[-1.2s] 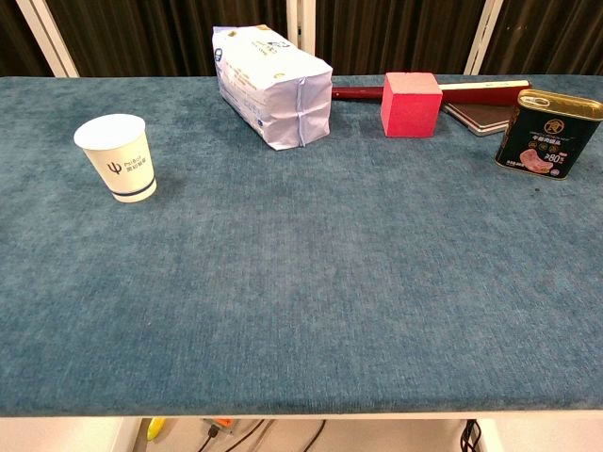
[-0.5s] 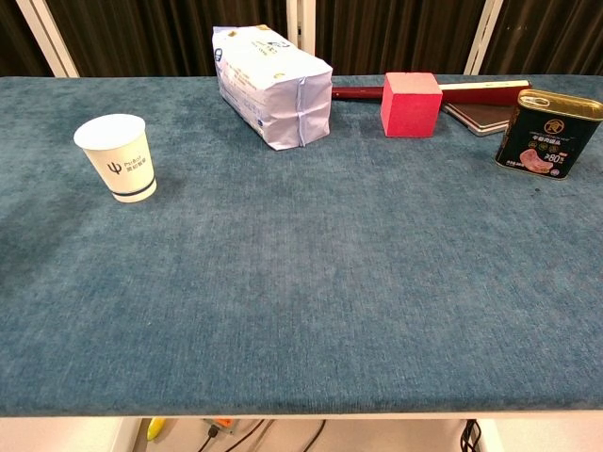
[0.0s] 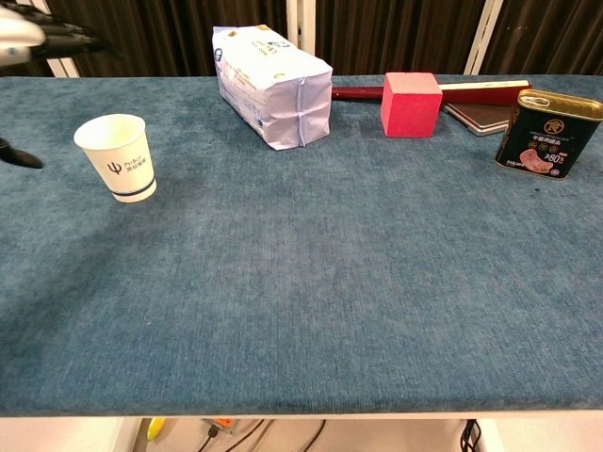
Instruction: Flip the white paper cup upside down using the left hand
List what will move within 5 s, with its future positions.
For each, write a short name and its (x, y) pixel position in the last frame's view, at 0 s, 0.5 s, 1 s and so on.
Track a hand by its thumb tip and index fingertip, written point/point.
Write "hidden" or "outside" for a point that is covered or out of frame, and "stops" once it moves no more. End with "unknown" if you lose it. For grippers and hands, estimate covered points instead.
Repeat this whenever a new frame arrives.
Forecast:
white paper cup: (119, 157) (119, 157) (121, 157) (130, 152) (152, 140) (153, 177) (153, 184) (161, 176) (171, 171) (180, 165) (181, 147)
left five-fingered robot hand: (42, 166)/(111, 46) (108, 179)/(190, 95) (105, 178)/(166, 129) (119, 170)/(158, 130) (145, 160)/(164, 118) (146, 199)/(167, 147) (137, 208)/(167, 140) (139, 203)/(199, 125) (156, 198)/(213, 141) (175, 192)/(220, 158) (191, 172)/(218, 132)

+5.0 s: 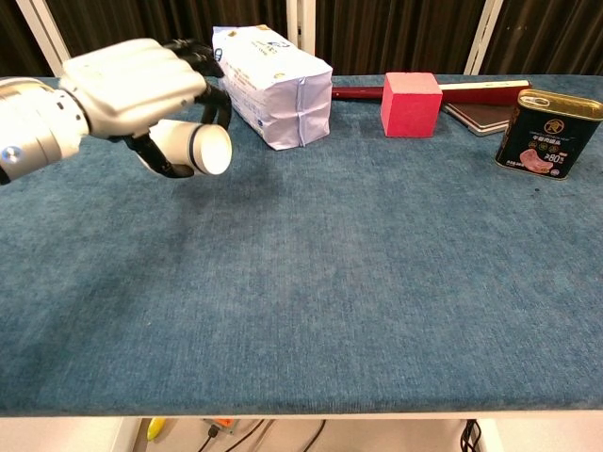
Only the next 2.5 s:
white paper cup: (184, 147) (147, 149) (123, 163) (125, 169) stops
left five-fingered robot hand: (193, 173)/(221, 134) (153, 149)/(162, 107) (119, 163)/(130, 120) (107, 168)/(124, 112) (92, 160)/(113, 87) outside

